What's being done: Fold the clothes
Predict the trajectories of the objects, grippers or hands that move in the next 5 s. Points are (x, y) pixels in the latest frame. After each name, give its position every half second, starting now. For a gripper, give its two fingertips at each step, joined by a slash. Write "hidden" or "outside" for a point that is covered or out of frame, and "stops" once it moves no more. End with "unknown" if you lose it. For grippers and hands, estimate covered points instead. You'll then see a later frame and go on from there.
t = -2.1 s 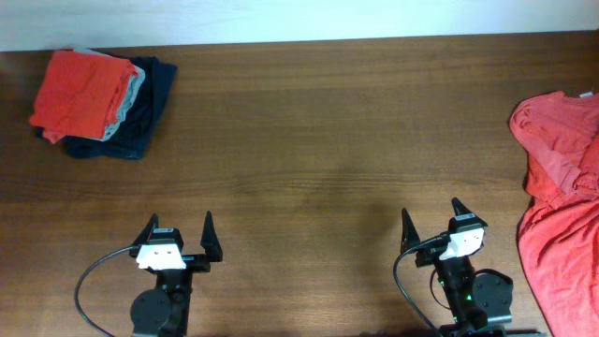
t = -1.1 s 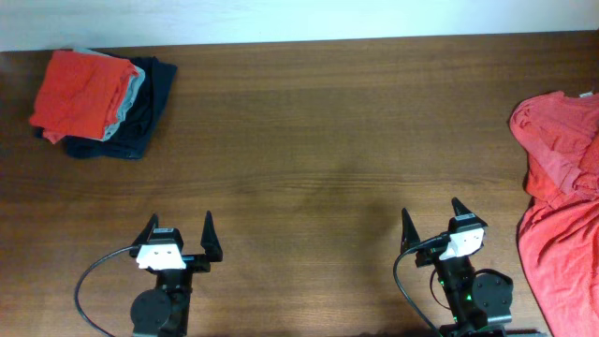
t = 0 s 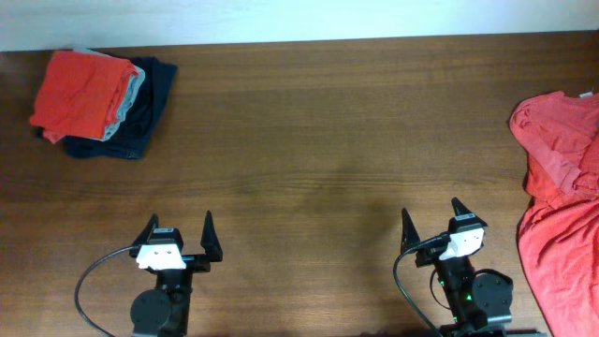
robot's right gripper: (405, 209)/(453, 199) (407, 209)/(455, 200) (414, 204)/(464, 195) (445, 162)/(506, 156) (428, 157)/(482, 154) (451, 157)/(503, 161) (515, 144)/(542, 153) (558, 149)/(574, 158) (557, 162)/(573, 172) (572, 155)/(591, 166) (571, 165)/(582, 171)

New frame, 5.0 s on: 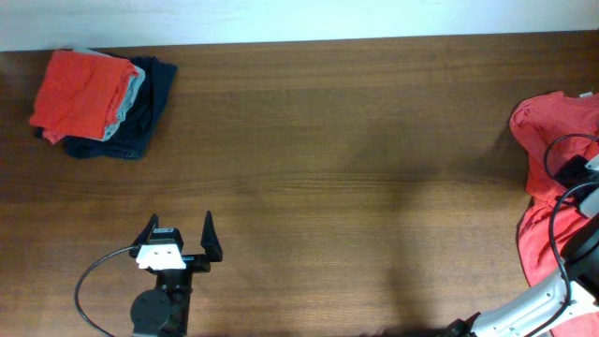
red t-shirt: (568, 212) (568, 212) (551, 204) (530, 194) (508, 183) (443, 190) (419, 193) (408, 196) (404, 196) stops
robot's right gripper: (571, 164)/(582, 172) (578, 153)/(579, 154) (539, 121)/(540, 121) (433, 115)/(433, 115) (324, 127)/(324, 127) (237, 180)/(238, 180) (215, 190)/(215, 190) (206, 197)/(206, 196) (200, 210)/(213, 185) (253, 181)/(269, 162) (301, 198)/(301, 198)

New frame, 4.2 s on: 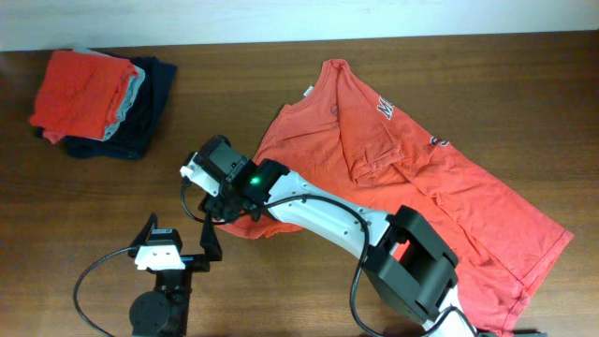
robot's right gripper: (208, 208)/(223, 183) (296, 178)/(298, 176) (301, 209)/(301, 209) (291, 225)/(291, 224) (282, 231)/(282, 231) (279, 225)/(279, 225) (277, 219)/(277, 218) (282, 226)/(282, 226) (289, 247)/(291, 247) (279, 233)/(279, 233) (276, 226)/(277, 226)

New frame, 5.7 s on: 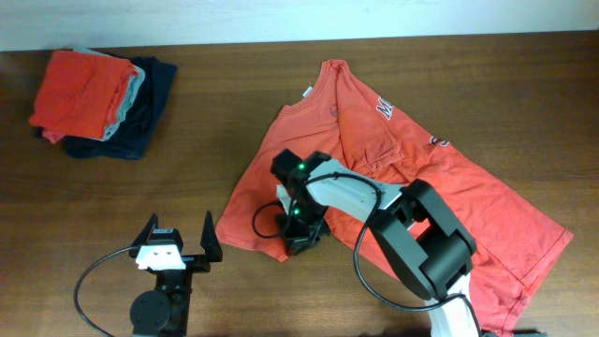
robot's right gripper: (289, 255)/(293, 254) (338, 197)/(349, 197) (441, 175)/(457, 180) (475, 177)/(492, 184) (454, 153)/(467, 156) (408, 142)/(423, 143) (392, 145)/(404, 145) (392, 149)/(402, 149) (393, 151)/(393, 151) (405, 110)/(405, 110) (444, 70)/(444, 70)

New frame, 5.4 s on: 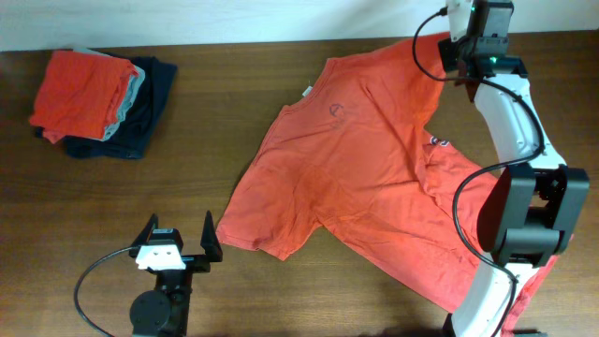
robot's right gripper: (459, 35)/(459, 35) (445, 42)/(445, 42) (462, 27)/(504, 18) (492, 28)/(544, 28) (532, 113)/(582, 136) (501, 151)/(543, 174) (496, 164)/(537, 187) stops

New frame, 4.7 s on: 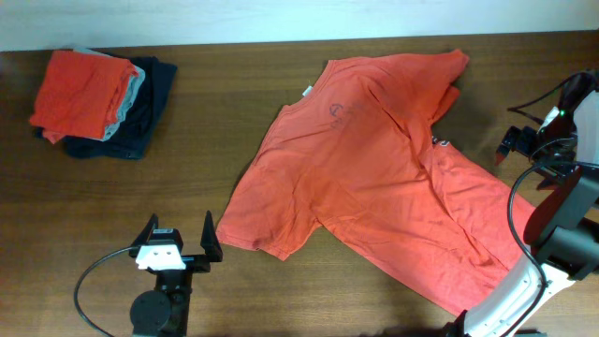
robot's left gripper: (157, 216)/(207, 214) (145, 209)/(199, 206) (129, 207)/(192, 206) (148, 123)/(212, 138) (198, 78)/(245, 92) (227, 96)/(252, 104) (247, 128)/(269, 136) (251, 133)/(272, 141) (259, 140)/(278, 148) (268, 145)/(268, 145) (251, 147)/(251, 147)

